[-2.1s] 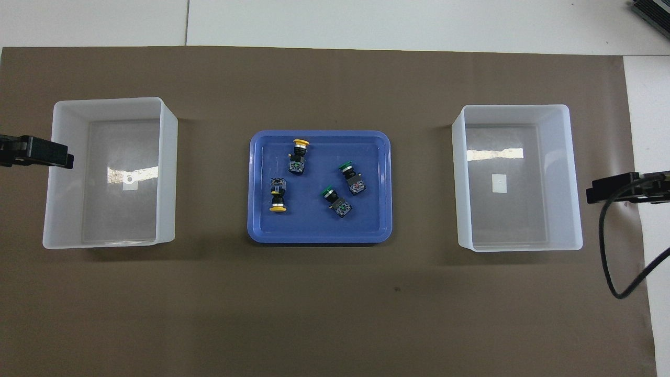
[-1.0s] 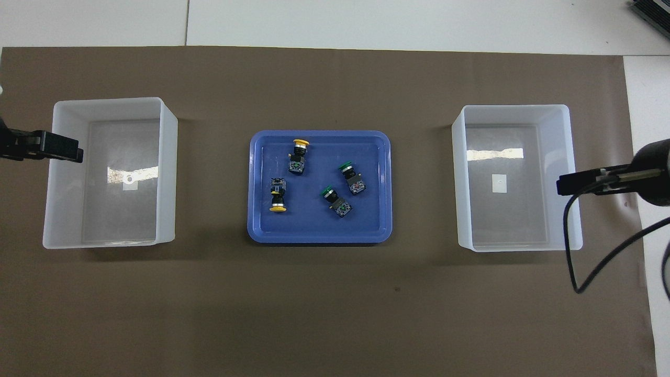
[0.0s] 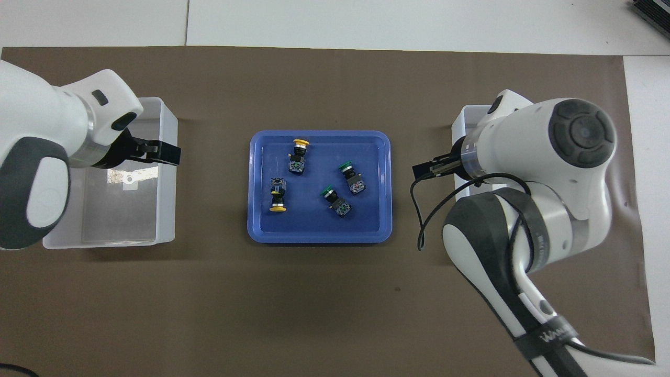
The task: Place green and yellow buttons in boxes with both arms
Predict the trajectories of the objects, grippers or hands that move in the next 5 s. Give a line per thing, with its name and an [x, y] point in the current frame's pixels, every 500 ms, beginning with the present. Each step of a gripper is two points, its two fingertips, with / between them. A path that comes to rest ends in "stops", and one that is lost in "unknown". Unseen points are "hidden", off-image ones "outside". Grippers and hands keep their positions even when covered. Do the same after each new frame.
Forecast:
yellow push button: [277, 195] [277, 195] [278, 195] [277, 193] [249, 178] [175, 148] [115, 139] [133, 147] [133, 147] hidden [133, 147]
green push button: [352, 178] [352, 178] [352, 178] [352, 178] [352, 178] [354, 175] [362, 165] [491, 142] [502, 157] [497, 171] [497, 171]
robot's left gripper: [217, 162]/[173, 159] [267, 172]/[227, 168] [298, 188]/[262, 184] [281, 188]/[269, 186] [199, 144]/[184, 145] [124, 131]/[109, 131] [119, 139]/[105, 139] [134, 132]/[101, 131] [153, 115]/[109, 109] [256, 141]/[217, 133] [304, 161]/[268, 155]
robot's right gripper: [426, 155]/[388, 169] [394, 158]/[360, 173] [379, 167]/[347, 183] [374, 173]/[343, 190] [368, 180]/[348, 191] [367, 176]/[353, 183] [436, 152]/[419, 157] [506, 152]/[490, 159] [512, 170]/[498, 176] [525, 164]/[493, 178] [525, 150]/[488, 166]

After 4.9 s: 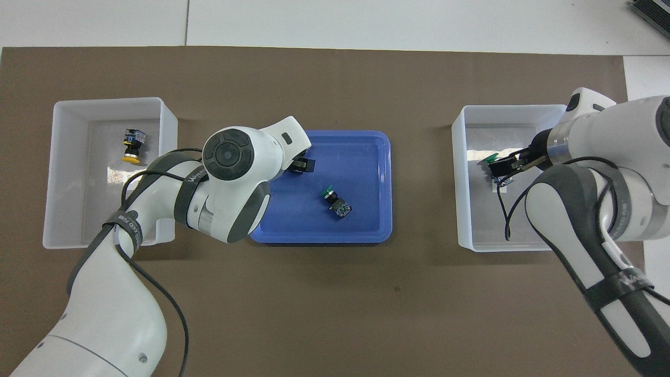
yellow push button: [298, 156] hidden hidden hidden [178, 127] [121, 144] [141, 147] [151, 150] stops
green push button: [336, 202] [336, 202] [336, 202] [336, 202] [336, 202] [338, 200] [365, 180] [463, 157] [495, 176] [492, 191] [492, 192]
robot's left gripper: [303, 160]/[266, 153] [308, 165]/[280, 160] [300, 163]/[285, 161] [226, 139]/[208, 139] [139, 135]/[120, 138] [112, 156]/[94, 156] [151, 155]/[134, 154] [152, 152]/[114, 150] [120, 155]/[75, 154] [80, 162]/[25, 160] [69, 155]/[11, 152]
robot's right gripper: [530, 149]/[493, 166] [474, 158]/[435, 170] [411, 161]/[376, 178] [375, 174]/[345, 195] [357, 186]/[329, 208] [346, 196]/[332, 207] [364, 182]/[348, 190] [472, 157]/[455, 163] [504, 175]/[489, 182] [506, 187]/[485, 197] [530, 164]/[494, 178]

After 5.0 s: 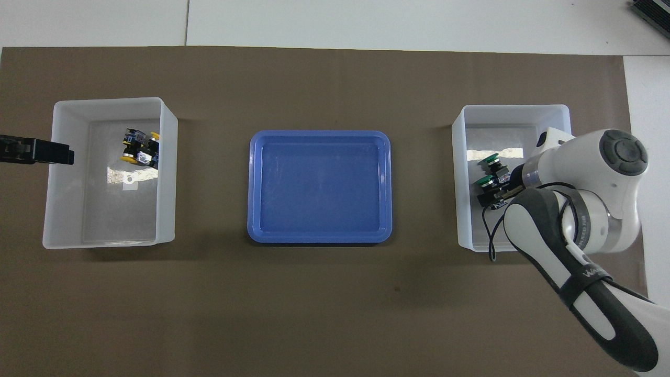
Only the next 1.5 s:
robot's right gripper: [531, 163]/[495, 177] [565, 153]/[519, 154] [615, 154]/[561, 150] [657, 171]/[599, 163]

